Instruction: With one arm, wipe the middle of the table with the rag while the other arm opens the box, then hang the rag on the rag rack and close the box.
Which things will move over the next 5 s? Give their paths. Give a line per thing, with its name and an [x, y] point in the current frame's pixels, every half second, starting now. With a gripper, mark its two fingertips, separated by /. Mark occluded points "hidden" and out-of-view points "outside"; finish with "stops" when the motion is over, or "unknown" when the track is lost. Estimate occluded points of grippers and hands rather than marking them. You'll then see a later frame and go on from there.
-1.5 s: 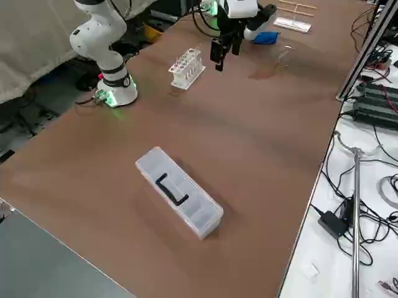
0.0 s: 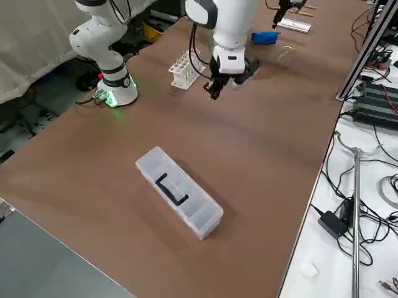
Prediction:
blue rag: [265, 38] [271, 36] [277, 35] [282, 33] [289, 39] [289, 45] [286, 50] [282, 56] [274, 63] [273, 62] [278, 55]
left gripper: [213, 99]/[216, 97] [205, 121]/[209, 120] [197, 142]/[201, 143] [189, 164]/[193, 166] [185, 164]/[189, 167] [182, 165]/[186, 168] [179, 167]/[183, 170] [178, 167]/[182, 170] [176, 164]/[180, 167] [164, 166]/[168, 170] [146, 173]/[150, 177]
right gripper: [274, 28]/[276, 24] [278, 28]/[281, 25] [282, 28]/[285, 25] [287, 28]/[290, 26] [294, 39]/[297, 37] [293, 46]/[296, 44] [288, 52]/[291, 50] [281, 59]/[284, 57] [270, 65]/[274, 63] [270, 62]/[274, 60] [279, 54]/[283, 53]

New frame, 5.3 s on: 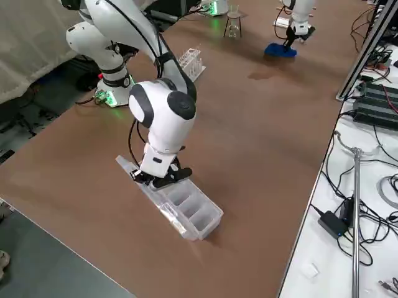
blue rag: [280, 51] [285, 41] [289, 31] hidden hidden hidden hidden [300, 4] stops
left gripper: [135, 178]/[139, 181] [143, 177]/[148, 180] [152, 177]/[156, 180] [173, 154]/[181, 152] [202, 118]/[216, 107] [219, 91]/[237, 74] [218, 77]/[235, 61] [216, 63]/[232, 49] [215, 59]/[231, 45] stops
right gripper: [285, 50]/[288, 48] [289, 38]/[292, 36] [294, 26]/[297, 24] outside outside outside outside [298, 2]/[302, 0] [298, 3]/[304, 1] [296, 3]/[306, 3] outside

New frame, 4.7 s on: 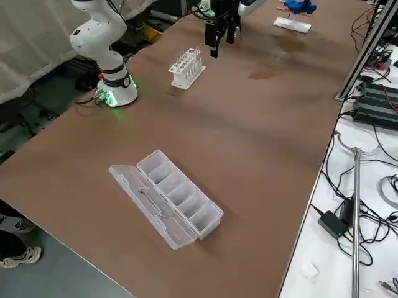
left gripper: [215, 57]/[230, 43] [214, 58]/[230, 44] [214, 58]/[229, 45] [214, 59]/[229, 45] [214, 59]/[229, 45] [214, 59]/[229, 45] [213, 59]/[229, 45] [204, 67]/[222, 52] [176, 91]/[198, 78] [138, 142]/[150, 137] [99, 192]/[103, 195]

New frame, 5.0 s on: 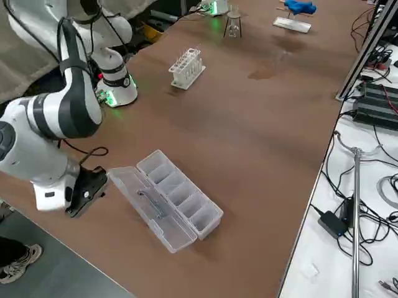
translucent plastic box with black handle: [166, 200] [167, 198] [168, 197] [173, 194] [178, 192] stops
left gripper: [99, 192]/[103, 195] [114, 196]/[117, 199] [129, 200]/[132, 202] [154, 199]/[157, 202] [180, 194]/[183, 197] [185, 191]/[188, 194] [191, 176]/[197, 176] [196, 161]/[205, 158] [203, 137]/[215, 130] [211, 97]/[226, 86] [218, 66]/[236, 50]

